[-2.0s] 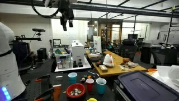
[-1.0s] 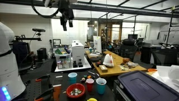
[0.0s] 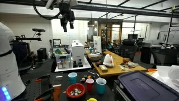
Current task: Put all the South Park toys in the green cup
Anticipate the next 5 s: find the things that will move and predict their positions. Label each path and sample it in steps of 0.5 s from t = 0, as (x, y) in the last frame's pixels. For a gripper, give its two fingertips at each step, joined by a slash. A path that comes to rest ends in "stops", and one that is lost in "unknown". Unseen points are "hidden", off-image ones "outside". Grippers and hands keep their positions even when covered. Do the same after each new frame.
gripper: (72, 29)/(66, 32) (77, 35)/(70, 37) (79, 44)/(73, 44) (80, 50)/(74, 50) (80, 56)/(74, 54) (81, 61)/(74, 60) (84, 66)/(77, 66) (87, 70)/(80, 71) (88, 75)/(81, 75) (88, 77)/(81, 77) (86, 79)/(79, 79)

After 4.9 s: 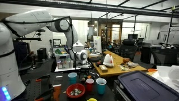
dark-haired South Park figurine: (83, 80) (83, 80) (83, 80) (83, 80) (83, 80) (84, 78) (86, 73) (89, 68) (93, 65) (99, 69) (103, 75)
gripper: (87, 79)/(80, 78) (86, 79)/(79, 78) (87, 79)/(80, 78) (86, 80)/(82, 79) (85, 80)/(82, 79) (86, 79)/(83, 78) (89, 73)/(86, 73) (91, 68)/(88, 68) (98, 65)/(95, 64) (103, 69)/(100, 68) (107, 75)/(104, 74)

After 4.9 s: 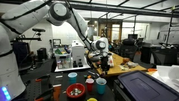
dark-haired South Park figurine: (103, 75) (102, 79) (101, 81) stops
gripper: (106, 75)/(104, 73) (106, 80)/(104, 78) (105, 80)/(103, 79) (108, 78)/(103, 76) (105, 72)/(100, 70) (98, 69)/(93, 67) (93, 67)/(88, 65) (90, 67)/(85, 65) (89, 69)/(84, 67) (87, 70)/(82, 69) (87, 72)/(81, 72)

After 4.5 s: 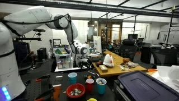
green South Park figurine: (86, 77) (86, 77) (86, 77) (86, 77) (86, 77) (86, 77) (85, 77) (85, 76) (85, 76) (86, 75) (91, 71)
gripper: (87, 70)/(82, 69) (87, 72)/(81, 71) (88, 74)/(82, 74) (88, 75)/(82, 75) (88, 76)/(81, 75) (88, 78)/(81, 77) (86, 78)/(80, 76) (87, 77)/(82, 75) (87, 77)/(84, 76) (87, 76)/(85, 76) (92, 72)/(89, 71)

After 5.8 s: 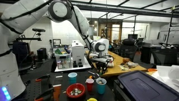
green South Park figurine: (100, 74) (101, 79) (101, 81) (101, 82) stops
gripper: (102, 74)/(99, 73) (102, 79)/(99, 78) (102, 81)/(99, 79) (102, 79)/(96, 76) (97, 72)/(92, 70) (93, 70)/(87, 68) (92, 70)/(86, 68) (92, 72)/(86, 71) (93, 76)/(87, 75) (94, 75)/(88, 74) (93, 78)/(88, 76)

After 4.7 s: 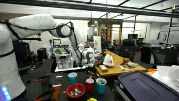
orange South Park figurine: (91, 77) (90, 77) (90, 77) (90, 77) (89, 77) (89, 77) (89, 77) (89, 77) (88, 76) stops
gripper: (94, 76)/(88, 75) (93, 78)/(87, 76) (92, 77)/(87, 75) (91, 77)/(86, 74) (91, 77)/(86, 74) (90, 79)/(85, 76) (90, 79)/(84, 76) (90, 79)/(84, 76) (89, 77)/(84, 74) (89, 75)/(84, 73) (91, 75)/(85, 73)

